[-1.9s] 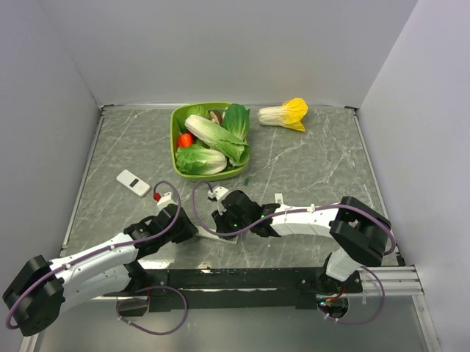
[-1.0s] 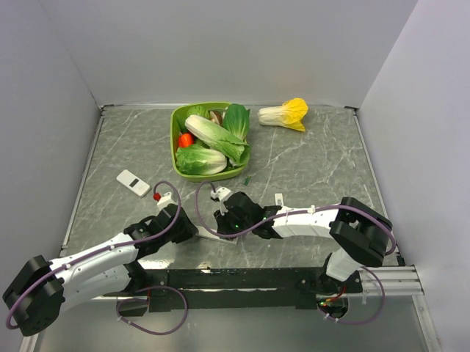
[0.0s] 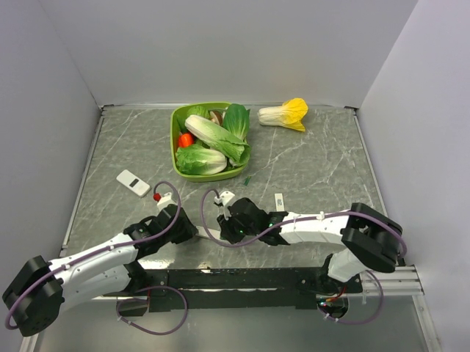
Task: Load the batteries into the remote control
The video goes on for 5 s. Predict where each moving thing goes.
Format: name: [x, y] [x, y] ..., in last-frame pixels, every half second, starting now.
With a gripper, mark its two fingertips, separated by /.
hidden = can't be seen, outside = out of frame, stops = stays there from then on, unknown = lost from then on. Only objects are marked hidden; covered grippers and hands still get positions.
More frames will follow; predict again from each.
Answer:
white remote with open battery compartment: [214, 235] [214, 235] [214, 235] [214, 234] [212, 232] [210, 229] [210, 227] [213, 225] stops
robot's left gripper: [192, 231]/[196, 230] [186, 233]/[198, 229] [179, 231]/[193, 221] [177, 234]/[190, 220] [181, 235]/[194, 221] [191, 228]/[202, 216] [205, 220]/[212, 215] [213, 214]/[217, 212] stops
robot's right gripper: [221, 235]/[224, 231] [225, 240]/[230, 232] [227, 244]/[230, 231] [224, 248]/[229, 231] [224, 240]/[226, 235] [218, 239]/[222, 234] [213, 236]/[217, 233] [219, 235]/[228, 231] [223, 230]/[231, 226] [224, 229]/[228, 227] [218, 225]/[223, 223]

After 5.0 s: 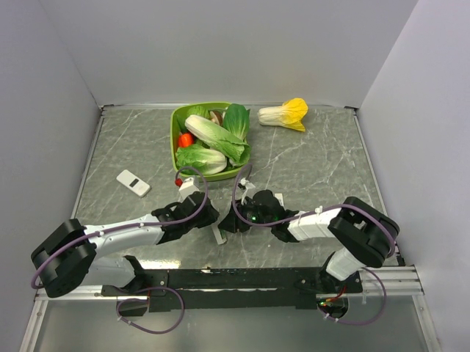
white remote with open battery compartment: [215, 224] [215, 224] [213, 221] [211, 215] [211, 215] [212, 218] [213, 218] [210, 214] [205, 211] stops
robot's left gripper: [212, 215]/[217, 213] [212, 215]/[217, 213] [207, 218]/[211, 217] [207, 205]/[210, 204] [208, 206]/[212, 205] [211, 210]/[214, 209] [212, 210]/[216, 209] [211, 205]/[214, 205] [204, 202]/[206, 201] [201, 202]/[204, 201] [199, 205]/[203, 205]
robot's right gripper: [219, 225]/[223, 224] [221, 227]/[221, 227] [223, 224]/[223, 224] [213, 224]/[213, 224] [218, 221]/[218, 221] [219, 220]/[219, 220] [219, 225]/[219, 225] [218, 221]/[218, 221] [214, 219]/[214, 219] [210, 220]/[210, 220] [207, 225]/[207, 225]

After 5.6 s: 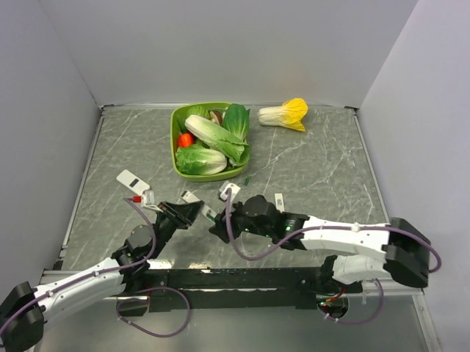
white remote with open battery compartment: [203, 208] [200, 213] [199, 217] [198, 217] [199, 217] [201, 215] [203, 214] [202, 214] [204, 213] [208, 211] [210, 210]
green battery: [212, 218] [210, 223] [208, 226] [208, 226] [208, 226] [210, 225] [211, 224] [212, 224] [213, 223] [218, 221] [219, 220]
green battery: [248, 180] [248, 180] hidden hidden hidden hidden hidden hidden hidden [245, 219] [235, 219]
robot's left gripper: [200, 201]/[202, 201] [196, 208]/[199, 207] [195, 209]/[198, 208] [194, 210]/[197, 208] [195, 210]/[198, 209] [199, 206]/[201, 206] [199, 206]/[202, 206] [199, 207]/[202, 206] [200, 206]/[202, 205] [206, 202]/[207, 202] [209, 202]/[210, 201]
robot's right gripper: [210, 228]/[219, 216] [249, 189]/[267, 186] [245, 175]/[255, 177] [245, 179]/[253, 182] [250, 181]/[250, 181] [243, 208]/[244, 208] [237, 216]/[243, 213] [239, 219]/[242, 217] [253, 226]/[253, 226] [250, 224]/[250, 224] [239, 223]/[239, 223]

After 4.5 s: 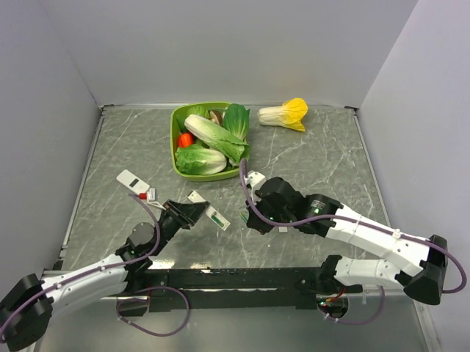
green battery: [245, 219] [234, 219] [228, 220] [222, 220] [221, 220] [220, 220] [219, 220] stops
robot's right gripper: [249, 224]/[249, 224] [239, 223]/[239, 223] [232, 224]/[232, 224] [231, 227]/[231, 227] [229, 226]/[229, 226] [227, 227]/[229, 224] [226, 227]/[231, 220] [229, 225]/[242, 209] [227, 219]/[240, 209] [225, 217]/[235, 210] [224, 218]/[233, 212]

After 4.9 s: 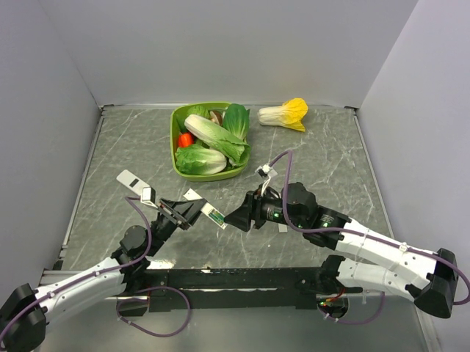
white remote with open battery compartment: [205, 208] [204, 208] [209, 213] [199, 218] [189, 215] [188, 214] [189, 214] [192, 212] [197, 208] [202, 203] [200, 201]
green battery: [215, 219] [215, 219] [218, 222] [209, 226] hidden hidden hidden [203, 221] [206, 218] [211, 212] [210, 211]
green battery: [217, 216] [218, 218] [208, 258] [194, 268] [193, 268] hidden hidden hidden hidden hidden hidden
robot's left gripper: [206, 201]/[205, 199] [205, 200]/[204, 199] [208, 207]/[207, 204] [195, 214]/[196, 211] [180, 210]/[183, 206] [180, 209]/[183, 206] [181, 209]/[184, 206] [184, 209]/[187, 207] [192, 202]/[195, 200] [199, 197]/[201, 196] [198, 193]/[199, 192]
robot's right gripper: [224, 218]/[233, 212] [224, 217]/[231, 212] [225, 218]/[233, 214] [228, 220]/[237, 215] [205, 265]/[207, 248] [198, 274]/[192, 256] [191, 272]/[187, 265] [193, 269]/[193, 269] [217, 244]/[217, 244] [219, 220]/[219, 220] [219, 209]/[219, 209]

